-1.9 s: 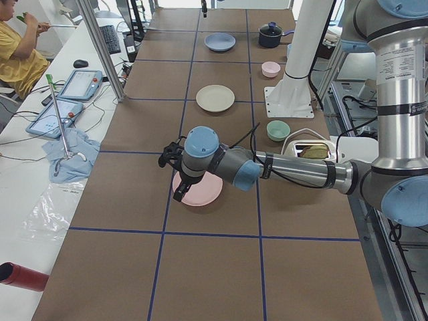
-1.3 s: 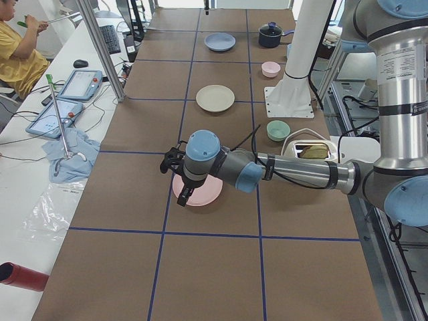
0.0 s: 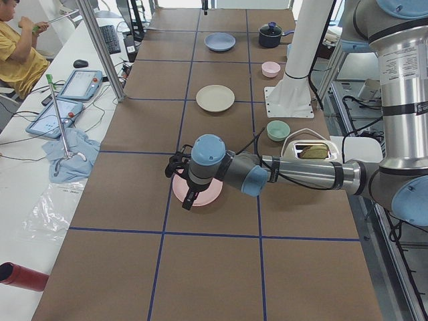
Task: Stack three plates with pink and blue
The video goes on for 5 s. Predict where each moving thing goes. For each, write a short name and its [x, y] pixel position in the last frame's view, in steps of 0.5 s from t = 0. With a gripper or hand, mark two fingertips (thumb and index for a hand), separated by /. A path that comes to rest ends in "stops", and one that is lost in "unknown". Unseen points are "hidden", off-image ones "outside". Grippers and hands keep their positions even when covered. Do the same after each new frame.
pink plate: [197, 187] [197, 187] [197, 186] [198, 184] [198, 183] [199, 174] [207, 133] [215, 94] [219, 92] [220, 91] [218, 94]
hand on the left: [31, 25]/[34, 26] [33, 27]/[36, 28] [34, 32]/[38, 33] [35, 37]/[39, 39] [37, 42]/[41, 45] [35, 44]/[39, 48] [33, 42]/[37, 46] [31, 39]/[35, 43] [25, 30]/[31, 34] [22, 26]/[30, 30] [23, 26]/[31, 30]
hand on the right: [45, 23]/[49, 24] [47, 26]/[52, 26] [44, 23]/[48, 22] [41, 20]/[43, 15] [37, 16]/[39, 9] [35, 15]/[38, 9] [42, 18]/[46, 16] [49, 24]/[56, 24] [52, 35]/[58, 33] [54, 41]/[60, 38] [55, 41]/[61, 38]
robot's left gripper: [188, 205]/[199, 184] [186, 214]/[197, 194] [187, 224]/[195, 204] [193, 212]/[198, 193] [196, 212]/[200, 197] [196, 199]/[196, 197] [190, 145]/[191, 144] [211, 110]/[211, 109] [219, 107]/[219, 107] [218, 106]/[218, 105] [215, 115]/[216, 103]
robot's right gripper: [206, 17]/[204, 12] [205, 18]/[203, 13] [206, 19]/[203, 14] [207, 21]/[204, 16] [208, 22]/[206, 17] [209, 22]/[207, 18] [209, 22]/[207, 18] [210, 23]/[208, 19] [212, 26]/[210, 21] stops

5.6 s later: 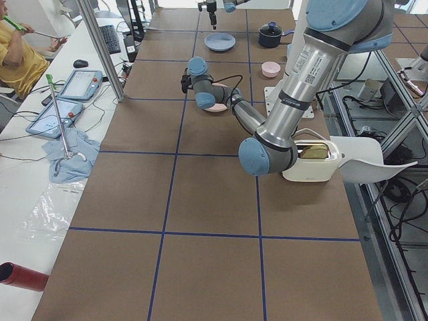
blue plate: [220, 41] [219, 42] [217, 43] [214, 45] [213, 53] [218, 76] [219, 87] [217, 89] [216, 93] stops
hand on the left: [24, 26]/[32, 30] [28, 36]/[35, 40] [33, 46]/[38, 51] [34, 50]/[38, 55] [34, 52]/[38, 56] [34, 50]/[38, 54] [34, 49]/[38, 54] [33, 46]/[38, 49] [32, 37]/[37, 40] [29, 32]/[34, 35] [27, 35]/[31, 37]
hand on the right: [57, 40]/[64, 38] [47, 31]/[51, 28] [36, 23]/[38, 18] [33, 19]/[35, 14] [33, 19]/[35, 13] [32, 19]/[34, 13] [32, 19]/[34, 14] [35, 20]/[38, 15] [40, 22]/[44, 18] stops
robot's left gripper: [207, 104]/[208, 89] [205, 101]/[205, 86] [205, 102]/[205, 86] [202, 104]/[203, 88] [193, 121]/[198, 105] [189, 129]/[195, 113] [190, 131]/[195, 114] [190, 131]/[195, 115] [190, 135]/[196, 118] [182, 158]/[191, 141] [170, 195]/[183, 178]
robot's right gripper: [215, 31]/[213, 27] [217, 37]/[215, 33] [215, 37]/[215, 37] [213, 35]/[213, 35] [212, 45]/[212, 45] [220, 71]/[221, 71] [223, 77]/[223, 77] [219, 79]/[220, 78] [213, 77]/[216, 74] [203, 49]/[205, 45] [205, 19]/[204, 14]

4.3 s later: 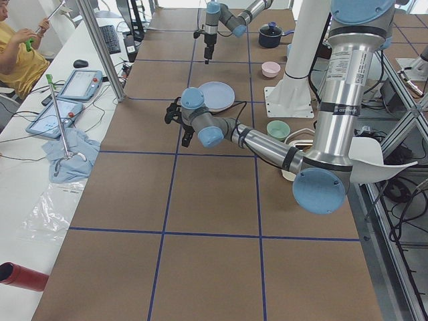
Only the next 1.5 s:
hand on the left: [31, 31]/[36, 35] [26, 33]/[31, 35] [30, 37]/[34, 40] [35, 42]/[39, 46]
robot's left gripper: [187, 145]/[194, 129] [174, 179]/[186, 163] [168, 211]/[180, 192] [173, 222]/[183, 201]
robot's right gripper: [207, 63]/[210, 59] [203, 30]/[203, 25] [206, 11]/[205, 6] [207, 9]/[205, 5]

